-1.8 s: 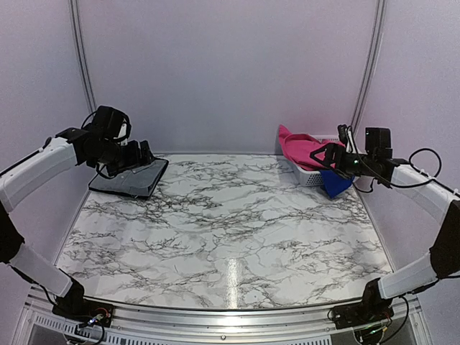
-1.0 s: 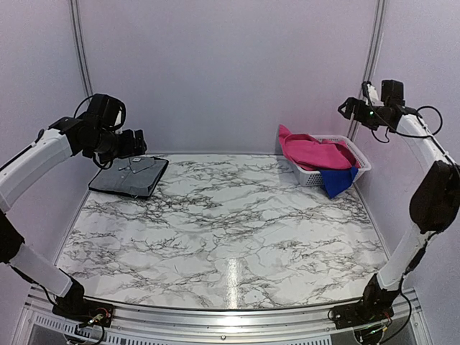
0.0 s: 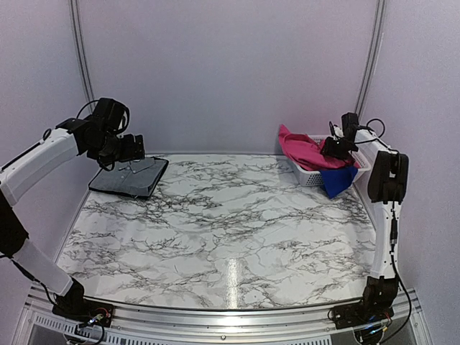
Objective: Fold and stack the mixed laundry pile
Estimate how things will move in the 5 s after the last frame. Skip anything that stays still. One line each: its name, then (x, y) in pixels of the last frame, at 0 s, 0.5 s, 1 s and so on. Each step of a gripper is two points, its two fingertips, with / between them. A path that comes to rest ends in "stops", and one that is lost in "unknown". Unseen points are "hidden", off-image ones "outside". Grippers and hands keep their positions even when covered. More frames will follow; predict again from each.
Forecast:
pink trousers: (315, 152) (315, 144) (276, 102) (260, 87) (277, 164) (277, 211) (277, 215) (278, 216) (235, 204) (232, 222) (235, 230)
robot's left gripper: (116, 159)/(144, 153) (114, 160)/(141, 154) (117, 158)/(144, 151) (118, 155)/(145, 147) (124, 158)/(149, 149) (168, 191)/(191, 193) (162, 193)/(185, 189) (144, 186)/(168, 180) (142, 189)/(164, 185) (159, 213)/(180, 216) (154, 231)/(174, 234)
robot's right gripper: (320, 154)/(328, 157) (324, 119)/(324, 119) (302, 55)/(303, 55) outside (294, 65)/(296, 69) (295, 171)/(313, 175) (221, 202)/(241, 190) (232, 211)/(233, 210) (210, 138)/(210, 138) (285, 216)/(285, 216) (287, 205)/(305, 207)

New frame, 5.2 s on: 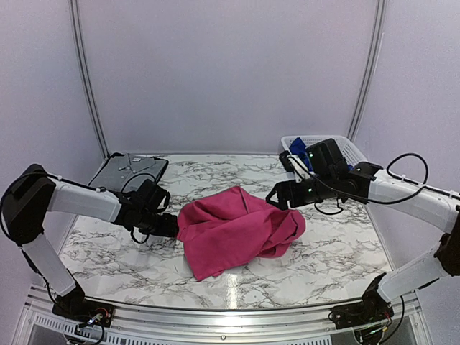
pink trousers: (236, 230) (236, 230) (237, 230) (238, 211) (225, 188) (209, 166) (215, 183) (223, 214) (230, 240) (227, 241) (230, 237)
robot's left gripper: (161, 229)/(178, 230) (179, 228)/(180, 228) (175, 228)/(176, 228) (164, 176)/(164, 176) (120, 162)/(121, 162) (109, 102)/(109, 101) (102, 119)/(103, 119) (109, 206)/(110, 206) (102, 194)/(125, 194) (185, 169)/(208, 175) (219, 193)/(223, 195)
robot's right gripper: (267, 200)/(285, 196) (199, 251)/(214, 226) (211, 244)/(214, 238) (274, 169)/(274, 169) (340, 175)/(340, 175) (385, 116)/(385, 116) (395, 120)/(395, 120) (369, 222)/(371, 223) (348, 203)/(370, 218) (314, 202)/(331, 211) (301, 217)/(317, 226)

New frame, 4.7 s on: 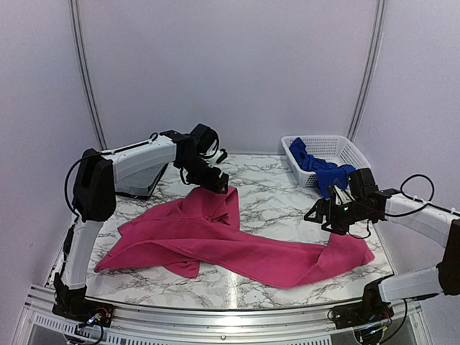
pink trousers: (226, 242) (232, 233) (232, 240) (230, 248) (227, 248) (224, 244) (229, 238) (225, 235) (209, 238) (203, 241) (203, 241)
robot's left gripper: (206, 185)/(226, 192) (227, 168)/(227, 168) (164, 228)/(164, 228) (161, 257)/(161, 257) (149, 229)/(156, 243) (115, 203)/(132, 199) (139, 236)/(157, 233) (122, 225)/(123, 224) (84, 237)/(93, 231) (76, 213)/(97, 201) (92, 228)/(110, 218)
robot's right gripper: (305, 217)/(321, 226) (297, 207)/(312, 216) (296, 197)/(310, 206) (252, 201)/(265, 206) (212, 212)/(219, 214) (218, 201)/(218, 201) (221, 193)/(221, 193) (251, 176)/(251, 176) (268, 212)/(282, 210) (296, 196)/(311, 198) (283, 211)/(298, 216)

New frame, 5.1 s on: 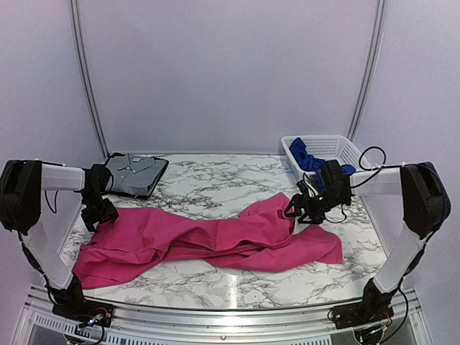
pink trousers: (203, 241) (202, 239) (202, 239) (199, 241) (199, 241) (199, 241) (200, 241) (209, 235) (210, 231) (206, 229) (206, 228)
robot's left gripper: (96, 230)/(112, 221) (102, 220)/(104, 219) (103, 218)/(105, 217) (104, 218)/(105, 217) (104, 218)/(106, 217) (104, 218)/(106, 216) (104, 217)/(106, 216) (103, 217)/(105, 215) (97, 209)/(99, 208) (85, 196)/(94, 186) (107, 218)/(118, 212)
robot's right gripper: (283, 214)/(298, 221) (287, 210)/(299, 217) (283, 219)/(285, 221) (315, 226)/(326, 236) (308, 182)/(321, 186) (284, 216)/(300, 211) (291, 218)/(291, 218) (342, 183)/(342, 183) (358, 202)/(358, 202) (351, 185)/(365, 195) (306, 223)/(319, 229)

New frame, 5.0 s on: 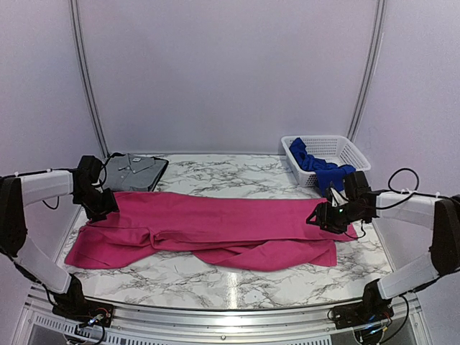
robot's left gripper: (106, 216)/(118, 210) (113, 210)/(123, 205) (93, 215)/(109, 202) (89, 255)/(106, 233) (89, 269)/(107, 251) (91, 244)/(91, 244) (70, 229)/(70, 229) (53, 232)/(76, 217) (105, 219)/(129, 209) (164, 218)/(187, 215) (179, 208)/(200, 205)
robot's right gripper: (307, 220)/(320, 226) (303, 205)/(315, 211) (320, 210)/(335, 216) (322, 236)/(337, 244) (318, 235)/(330, 242) (347, 220)/(347, 220) (373, 227)/(373, 227) (353, 223)/(365, 236) (321, 221)/(335, 231) (317, 231)/(320, 233) (312, 160)/(316, 164)

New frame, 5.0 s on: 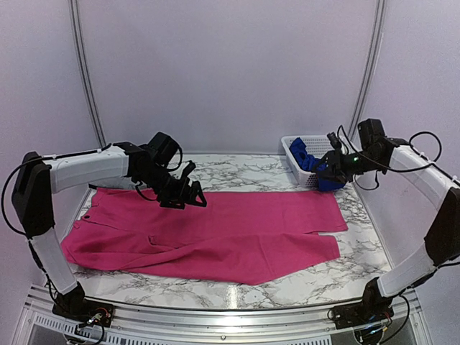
pink trousers: (202, 233) (202, 232) (201, 232) (199, 230) (198, 228) (198, 228) (198, 228) (198, 228) (199, 224) (201, 235) (201, 241)
robot's left gripper: (185, 208)/(206, 206) (207, 226)/(227, 229) (207, 227)/(228, 231) (200, 204)/(220, 206) (208, 233)/(222, 244) (205, 213)/(221, 222) (205, 220)/(221, 229) (207, 222)/(221, 231) (215, 219)/(215, 219) (225, 280)/(225, 280) (222, 247)/(235, 267)
robot's right gripper: (311, 170)/(318, 175) (310, 228)/(328, 234) (304, 219)/(304, 219) (314, 169)/(317, 169) (335, 206)/(350, 213) (319, 221)/(330, 227) (306, 219)/(317, 222) (305, 222)/(308, 223) (308, 173)/(308, 173) (331, 210)/(341, 216) (329, 212)/(342, 220)

